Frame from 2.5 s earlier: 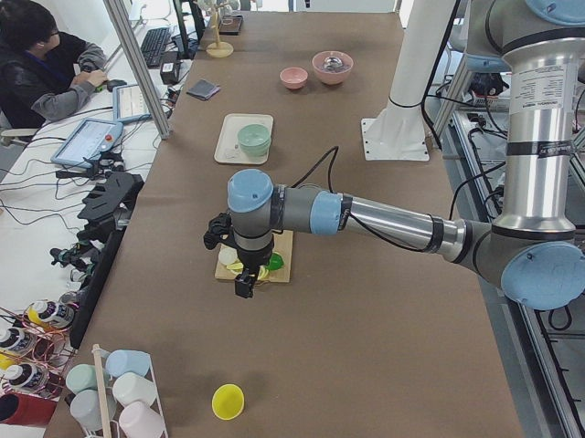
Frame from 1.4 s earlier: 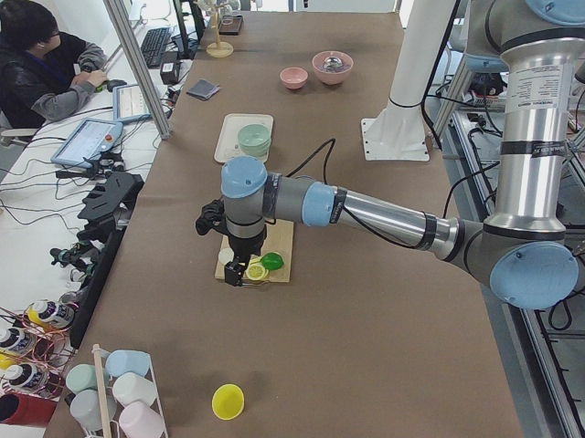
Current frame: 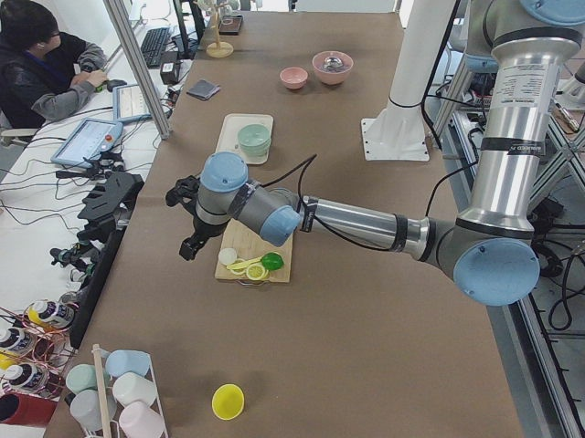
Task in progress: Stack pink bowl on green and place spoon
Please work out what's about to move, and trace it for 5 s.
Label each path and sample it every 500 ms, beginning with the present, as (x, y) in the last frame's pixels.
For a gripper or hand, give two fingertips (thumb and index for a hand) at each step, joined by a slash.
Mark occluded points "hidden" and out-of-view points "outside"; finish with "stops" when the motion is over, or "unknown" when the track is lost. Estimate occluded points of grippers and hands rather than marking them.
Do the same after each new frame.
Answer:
small pink bowl: (293, 78) (293, 78) (293, 78) (293, 78) (293, 78) (293, 78) (293, 78) (283, 73) (268, 74) (256, 85) (247, 97)
hand on the left: (99, 71)/(107, 76) (99, 71)/(107, 76) (99, 71)/(107, 76) (99, 71)/(107, 76) (99, 71)/(107, 76) (99, 71)/(107, 76) (99, 71)/(107, 76) (99, 71)/(107, 76) (92, 70)/(101, 75) (76, 69)/(85, 75) (63, 68)/(72, 74)
hand on the right: outside outside outside outside outside (66, 69)/(58, 65) (69, 70)/(62, 69) (68, 75)/(62, 79) (66, 79)/(59, 86) outside outside
robot's left gripper: (191, 256)/(215, 235) (197, 243)/(219, 223) stops
robot's right gripper: (293, 8)/outside (291, 28)/(287, 19) (288, 51)/(287, 42) (286, 66)/(287, 57) (289, 71)/(290, 65) (291, 72)/(292, 67) (292, 71)/(293, 69) (284, 65)/(284, 65) (266, 59)/(266, 58) (259, 66)/(260, 65) (249, 91)/(249, 91)

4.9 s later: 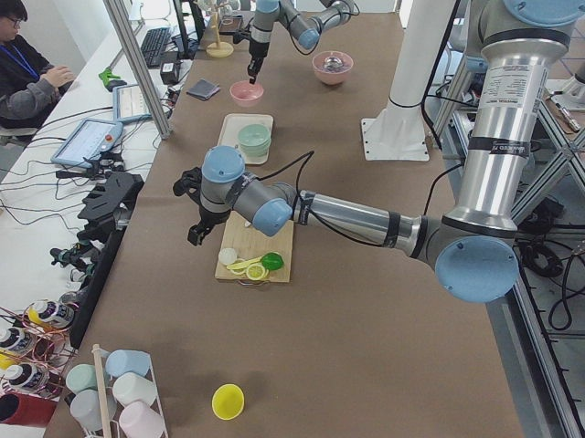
small pink bowl: (247, 93) (249, 107) (251, 121) (253, 132) stops
hand on the left: (65, 68)/(74, 74) (57, 68)/(67, 74) (49, 68)/(60, 75) (45, 69)/(55, 76) (51, 73)/(60, 78) stops
robot's left gripper: (200, 242)/(222, 222) (200, 242)/(223, 222) (201, 242)/(223, 222) (201, 243)/(223, 222) (201, 243)/(223, 222) (201, 242)/(223, 222) (202, 242)/(224, 221) (215, 234)/(232, 212) (240, 229)/(244, 204) (262, 222)/(259, 200) (265, 226)/(261, 207)
robot's right gripper: (252, 84)/(252, 84) (245, 106)/(245, 106) (252, 115)/(252, 115) (259, 121)/(259, 121) (261, 123)/(261, 123) (260, 123)/(261, 123) (255, 124)/(258, 120) (248, 105)/(256, 97) (244, 75)/(249, 67) (246, 44)/(248, 35) (260, 25)/(259, 18)

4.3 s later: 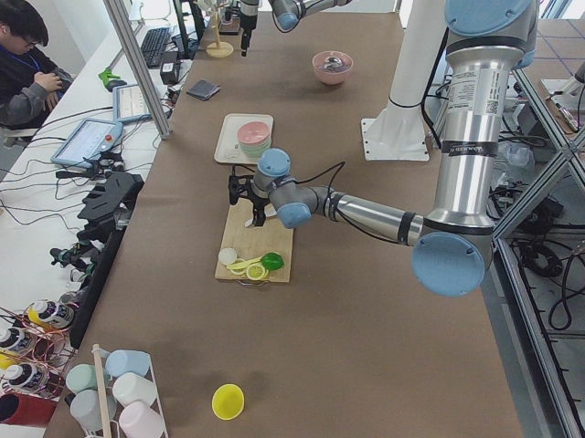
white spoon: (265, 214) (265, 214) (265, 214) (265, 214) (265, 214) (265, 215) (266, 216) (261, 194) (256, 169) (250, 145) (250, 133)
robot's left gripper: (255, 223)/(254, 199) (266, 225)/(261, 204) (260, 224)/(257, 209) (256, 222)/(254, 213) (256, 223)/(254, 215) (256, 223)/(255, 216) (256, 222)/(255, 217) (256, 217)/(255, 213) (249, 193)/(249, 189) (238, 149)/(238, 146) (233, 130)/(232, 127)
robot's right gripper: (244, 56)/(247, 47) (255, 29)/(255, 21) (266, 22)/(265, 15) (269, 20)/(267, 12) (269, 20)/(268, 12) (269, 20)/(268, 12) (270, 20)/(269, 12) (271, 20)/(270, 13) (280, 22)/(279, 15) (287, 17)/(287, 9) (289, 14)/(288, 5)

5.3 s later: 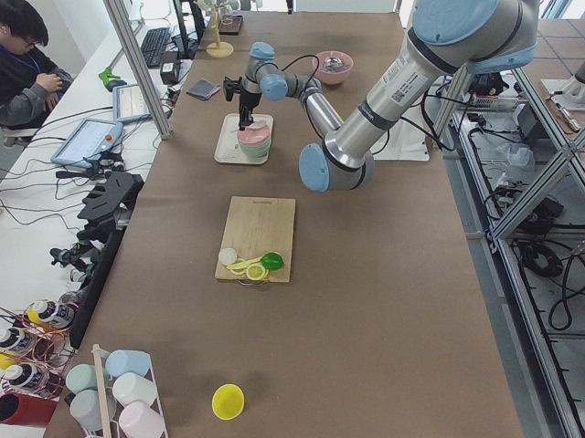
robot's left gripper: (241, 131)/(240, 128) (247, 133)/(246, 130) (245, 133)/(244, 130) (241, 134)/(240, 131) (241, 139)/(240, 136) (242, 138)/(240, 129) (240, 144)/(242, 129) (227, 163)/(237, 150) (215, 206)/(233, 192) (218, 256)/(237, 236) (231, 285)/(246, 261)

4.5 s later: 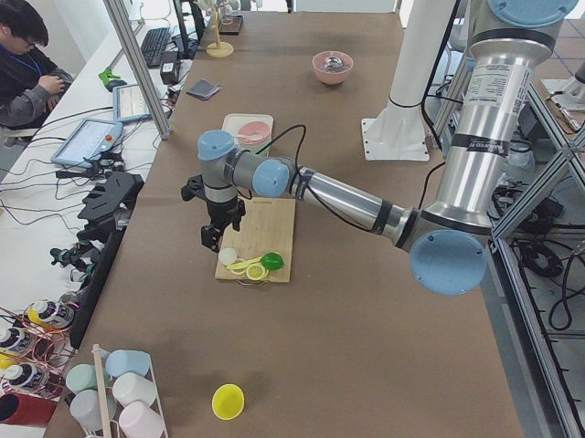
robot's left gripper: (216, 252)/(236, 232) (230, 282)/(245, 259) (236, 310)/(250, 282) (243, 322)/(256, 291) (251, 318)/(260, 286) (252, 312)/(262, 280) (251, 310)/(261, 278) (252, 310)/(262, 278) (253, 312)/(263, 280) (260, 317)/(269, 285) (262, 320)/(270, 288)

